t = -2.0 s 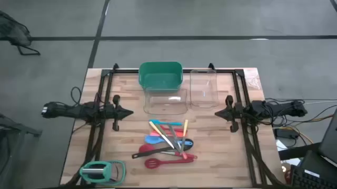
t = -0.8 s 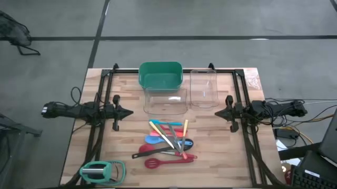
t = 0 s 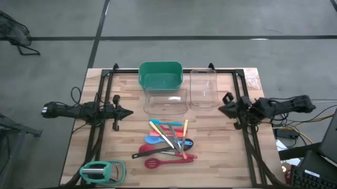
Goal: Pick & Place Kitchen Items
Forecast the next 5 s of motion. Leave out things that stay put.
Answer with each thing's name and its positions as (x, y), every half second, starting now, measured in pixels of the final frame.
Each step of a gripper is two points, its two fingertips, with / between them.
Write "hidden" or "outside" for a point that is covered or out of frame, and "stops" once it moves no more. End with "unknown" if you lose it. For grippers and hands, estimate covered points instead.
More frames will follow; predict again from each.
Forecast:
robot's right gripper: (217, 109)/(217, 109) (193, 123)/(193, 123) (184, 133)/(184, 133) (185, 135)/(182, 132) (188, 132)/(184, 128) (186, 132)/(183, 129) (185, 134)/(183, 132) stops

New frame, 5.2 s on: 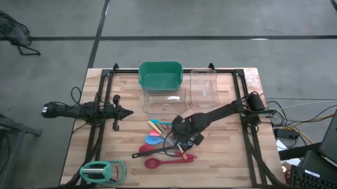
robot's right gripper: (184, 134)/(182, 133) (182, 130)/(181, 129) (185, 107)/(185, 106) (201, 86)/(201, 85) (201, 86)/(202, 86) (201, 89)/(203, 88) (198, 88)/(199, 88) (185, 103)/(187, 99) (177, 132)/(179, 124) (176, 140)/(180, 134) (176, 144)/(179, 138)

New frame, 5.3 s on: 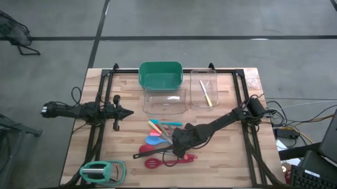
knife with orange handle: (177, 142) (176, 140) (175, 139) (179, 133) (187, 121) (201, 98) (205, 86) (204, 90) (205, 91) (204, 93) (204, 94)
robot's right gripper: (176, 144)/(179, 139) (177, 143)/(178, 140) (178, 142)/(178, 141) (179, 140)/(179, 139) (188, 120)/(188, 119) (197, 92)/(198, 92) (202, 89)/(203, 88) (203, 90)/(204, 90) (203, 91)/(205, 90) (197, 92)/(200, 89) (178, 109)/(181, 104)

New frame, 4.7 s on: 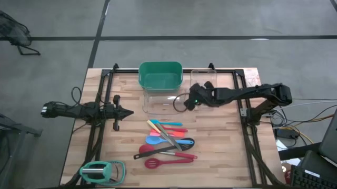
large knife with yellow handle: (161, 133) (161, 133) (161, 133) (161, 133) (161, 133) (160, 134) (160, 133) (160, 133) (164, 130) (172, 121) (178, 110)
robot's right gripper: (189, 95)/(193, 92) (173, 118)/(176, 113) (158, 129)/(160, 125) (152, 134)/(154, 131) (155, 132)/(157, 127) (156, 133)/(157, 129) (157, 131)/(157, 131) (156, 133)/(157, 132) (163, 127)/(163, 125) (172, 117)/(173, 116) (176, 108)/(177, 107)

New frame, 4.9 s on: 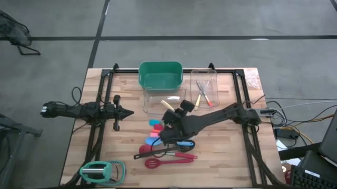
large knife with yellow handle: (175, 113) (190, 98) (206, 84) (204, 88) (203, 91) stops
robot's right gripper: (174, 111)/(175, 110) (193, 93)/(194, 92) (204, 83)/(206, 83) (200, 85)/(201, 84) (202, 89)/(203, 88) (202, 90)/(204, 89) (195, 91)/(196, 90) (178, 107)/(181, 104) (161, 132)/(165, 126) (161, 134)/(165, 130) (162, 135)/(167, 130)

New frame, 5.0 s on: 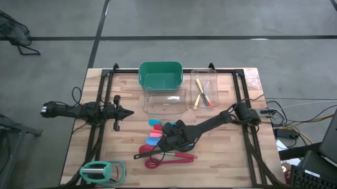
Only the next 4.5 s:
knife with green handle: (170, 136) (170, 136) (168, 137) (169, 135) (176, 125) (189, 108) (199, 96) (203, 92) stops
robot's right gripper: (162, 135)/(167, 130) (164, 135)/(167, 131) (165, 133)/(166, 132) (165, 134)/(166, 132) (171, 125)/(172, 124) (188, 105)/(189, 104) (197, 92)/(198, 91) (199, 89)/(200, 89) (199, 89)/(200, 88) (200, 92)/(202, 91)

